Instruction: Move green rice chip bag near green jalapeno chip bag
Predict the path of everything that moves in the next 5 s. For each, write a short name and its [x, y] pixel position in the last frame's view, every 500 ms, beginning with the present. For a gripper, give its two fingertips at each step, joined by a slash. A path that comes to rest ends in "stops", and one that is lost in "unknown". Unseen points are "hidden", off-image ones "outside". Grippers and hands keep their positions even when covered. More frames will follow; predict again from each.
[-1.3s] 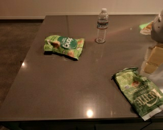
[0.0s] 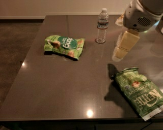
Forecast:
light green rice chip bag: [65, 47] [65, 47] [65, 47] [65, 47] [65, 47] [65, 47] [65, 47] [66, 47] [71, 47] [77, 47] [85, 48]
robot gripper: [116, 60]/[118, 46] [95, 58]/[97, 45] [78, 57]/[80, 43] [72, 56]/[74, 43] [67, 56]/[69, 43] [64, 55]/[67, 43] [64, 54]/[66, 45] [66, 51]/[67, 46] [71, 48]/[72, 45] [77, 46]/[78, 44] [84, 45]/[85, 43]

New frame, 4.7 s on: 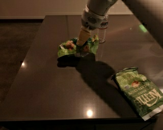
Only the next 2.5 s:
light green rice chip bag: [79, 47] [89, 49] [98, 53] [105, 56] [107, 59] [108, 62]
robot gripper: [79, 46]/[80, 44] [88, 46]/[89, 44] [98, 49]/[99, 47] [105, 52]/[106, 48] [106, 53]/[107, 47] [108, 55]/[109, 45]

